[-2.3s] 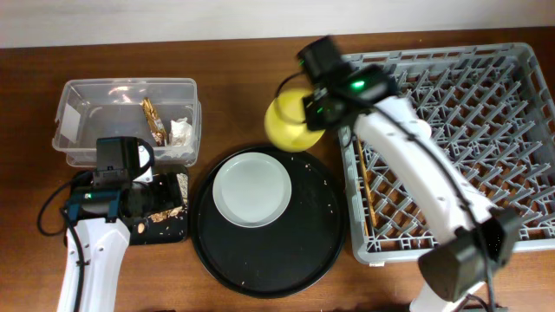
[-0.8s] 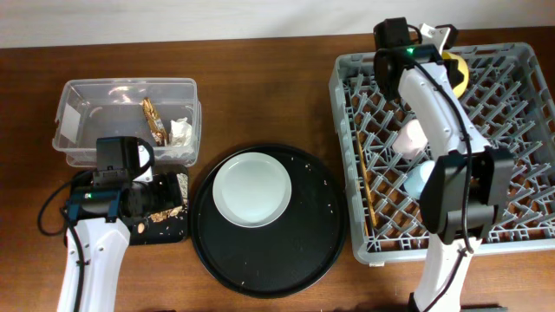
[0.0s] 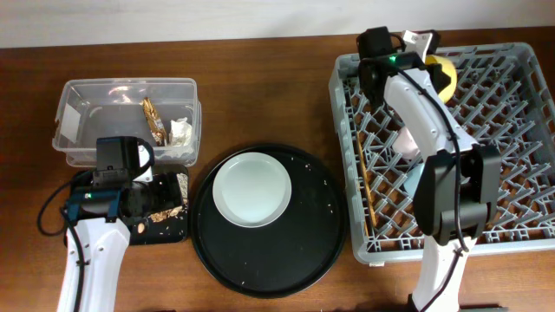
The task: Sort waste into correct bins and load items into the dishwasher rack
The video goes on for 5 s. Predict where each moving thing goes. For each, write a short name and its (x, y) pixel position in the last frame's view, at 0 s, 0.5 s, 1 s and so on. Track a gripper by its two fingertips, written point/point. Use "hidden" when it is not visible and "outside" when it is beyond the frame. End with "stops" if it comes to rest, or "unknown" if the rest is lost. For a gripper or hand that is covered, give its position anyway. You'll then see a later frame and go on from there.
yellow bowl: (439, 79) (447, 74) (439, 79) (441, 81) (399, 78) (386, 81) stops
pale grey plate: (251, 189) (251, 189) (251, 189) (251, 189) (251, 189) (251, 189) (251, 189) (251, 189) (251, 189) (256, 197) (308, 168)
robot's right gripper: (447, 81)/(448, 81) (457, 75)/(457, 75) (448, 81)/(448, 81) (450, 82)/(450, 82) (402, 108)/(410, 107) (381, 117)/(416, 117) (294, 176)/(322, 170) (284, 201)/(299, 199) (290, 202)/(300, 202) (285, 204)/(296, 204) (330, 178)/(330, 178)

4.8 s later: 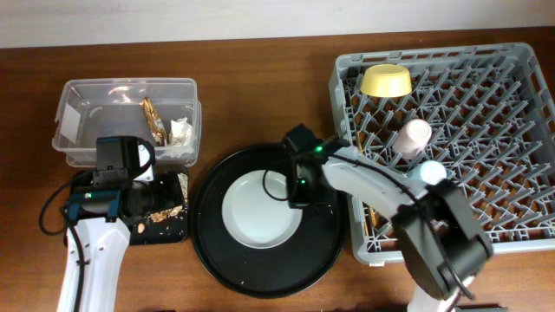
pale grey plate: (262, 209) (378, 106) hidden hidden (374, 143) stops
robot's left gripper: (145, 199)/(179, 189) (145, 199)/(179, 189) (145, 199)/(179, 189) (169, 217)/(213, 213) (149, 224)/(199, 227) (149, 224)/(199, 227) (150, 224)/(199, 227) (150, 224)/(199, 227) (148, 223)/(198, 226) (148, 194)/(195, 195) (154, 198)/(200, 201)
robot's right gripper: (300, 206)/(300, 206) (427, 127)/(427, 127) (377, 146)/(406, 146) (370, 166)/(414, 165) (382, 214)/(427, 209) (398, 200)/(447, 197) (391, 185)/(436, 182) (388, 188)/(433, 186) stops

